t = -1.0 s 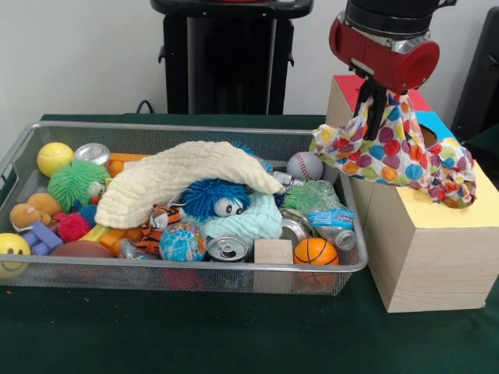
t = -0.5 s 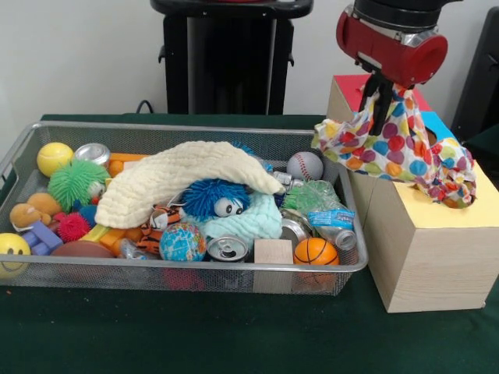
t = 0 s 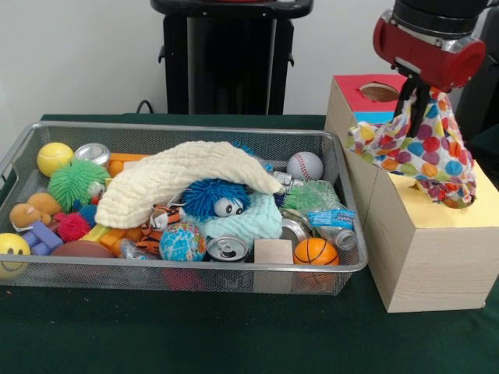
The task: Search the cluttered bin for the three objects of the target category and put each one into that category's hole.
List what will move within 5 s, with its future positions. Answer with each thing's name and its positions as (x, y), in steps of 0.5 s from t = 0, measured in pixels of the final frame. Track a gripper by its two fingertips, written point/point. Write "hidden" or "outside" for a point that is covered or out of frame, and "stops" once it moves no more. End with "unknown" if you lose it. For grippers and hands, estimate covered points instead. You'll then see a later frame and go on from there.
colorful polka dot cloth: (423, 148) (448, 159) (444, 176) (445, 189) hidden hidden hidden (442, 196) (441, 189) stops
gripper: (400, 130)/(400, 130) (441, 145)/(441, 145) (446, 168)/(446, 168) (434, 206)/(434, 206) (434, 240)/(434, 240) (432, 240)/(432, 240) (428, 238)/(428, 238) (415, 221)/(415, 221) (417, 209)/(417, 209) (426, 198)/(421, 195) (414, 186)/(406, 180)

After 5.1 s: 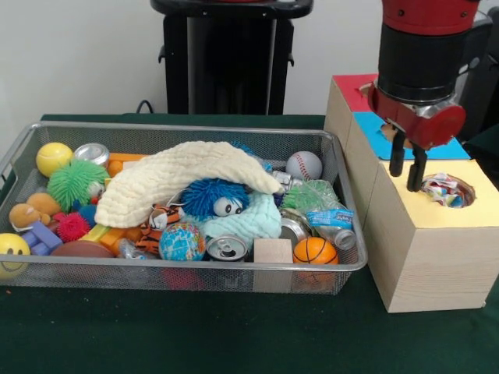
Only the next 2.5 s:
gripper: (409, 185)/(399, 177) (360, 175)/(340, 156) (297, 167)/(279, 148) (161, 174)/(150, 154) (132, 172)/(122, 153) (152, 178)/(138, 160)

